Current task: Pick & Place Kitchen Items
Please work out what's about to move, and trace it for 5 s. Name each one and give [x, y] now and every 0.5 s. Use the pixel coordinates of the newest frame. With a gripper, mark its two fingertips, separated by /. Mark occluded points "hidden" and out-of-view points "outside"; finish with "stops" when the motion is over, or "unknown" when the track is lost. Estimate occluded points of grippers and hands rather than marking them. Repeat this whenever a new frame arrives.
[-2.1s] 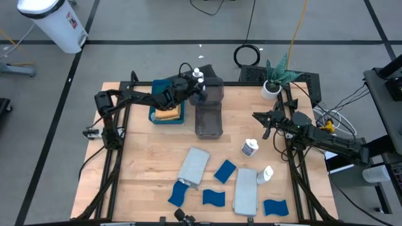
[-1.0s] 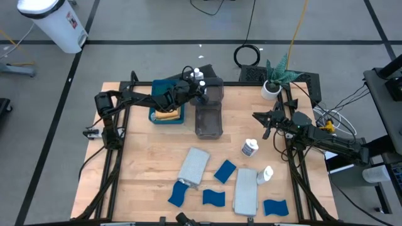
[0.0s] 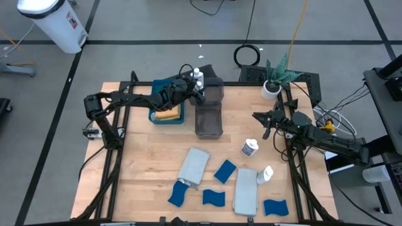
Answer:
folded gray towel: [193, 167] [193, 167] [193, 167] [193, 167] [193, 167] [195, 166] [177, 156] stops
robot's left gripper: [198, 79]/[206, 86] [196, 84]/[202, 95] [187, 119]/[186, 129] [187, 136]/[185, 146] [197, 159]/[194, 167] [194, 162]/[192, 170] [177, 152]/[177, 161] [180, 151]/[180, 160] [183, 163]/[181, 172] [182, 179]/[179, 188] [184, 183]/[182, 192]

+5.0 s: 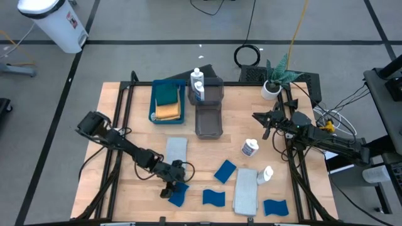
blue wavy sponge: [178, 193] [180, 193] [190, 187] [202, 156] [205, 123] [207, 121] [208, 121] [209, 117] stops
robot's left gripper: [184, 183]/[182, 192] [184, 183]/[182, 187] [193, 180]/[193, 180] [202, 148]/[202, 148] [203, 116]/[204, 117] [206, 115]/[206, 116] [206, 115]/[206, 118] [204, 111]/[206, 118] [203, 110]/[205, 121] [183, 127]/[184, 138] [179, 138]/[181, 148]

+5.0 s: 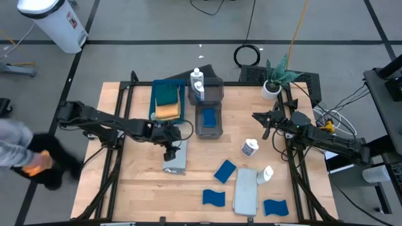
folded gray towel: [175, 155] [175, 155] [176, 162] [176, 165] [176, 165] [176, 165] [177, 162] [177, 162] [177, 162] [181, 161] [189, 156]
robot's left gripper: [179, 138]/[181, 148] [177, 139]/[179, 148] [178, 146]/[178, 155] [177, 144]/[177, 153] [175, 149]/[175, 158] [177, 153]/[177, 153] [178, 148]/[178, 148] [179, 148]/[179, 148] [179, 147]/[179, 148] [183, 147]/[183, 147] [187, 142]/[187, 143]

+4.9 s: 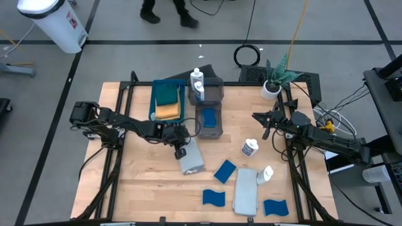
folded gray towel: [189, 156] [191, 156] [193, 156] [195, 156] [193, 160] [181, 173] [174, 180] stops
robot's left gripper: [187, 142]/[187, 143] [187, 141]/[188, 142] [190, 140]/[190, 141] [190, 142]/[190, 142] [189, 146]/[189, 147] [179, 163]/[178, 163] [175, 166]/[175, 166] [175, 163]/[174, 167] [176, 160]/[174, 169] [176, 161]/[173, 170] [175, 164]/[173, 170]

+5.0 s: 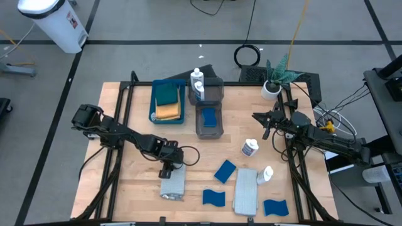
folded gray towel: [173, 181] [174, 180] [174, 180] [172, 176] [172, 170] [171, 161] [169, 154] [168, 139] [168, 123] [165, 99] [161, 80]
robot's left gripper: [175, 164]/[173, 170] [175, 164]/[174, 167] [176, 164]/[176, 164] [175, 160]/[175, 161] [172, 158]/[172, 159] [168, 153]/[168, 154] [163, 146]/[163, 147] [161, 139]/[161, 140] [162, 117]/[162, 117] [160, 90]/[160, 91] [157, 70]/[157, 71]

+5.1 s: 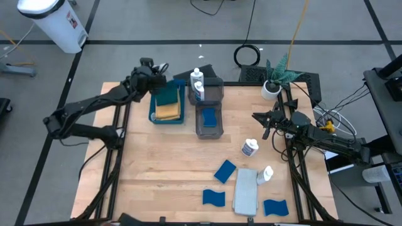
folded gray towel: [161, 77] [165, 84] [166, 89] [167, 95] [167, 99] [166, 101] stops
robot's left gripper: [159, 68]/[159, 68] [165, 76]/[165, 77] [166, 92]/[166, 92] [168, 104]/[168, 105] [165, 111]/[165, 114] [164, 109]/[166, 118] [167, 105]/[170, 115] [163, 110]/[165, 113] [165, 113]/[165, 114] [169, 111]/[170, 112] [171, 115]/[171, 116]

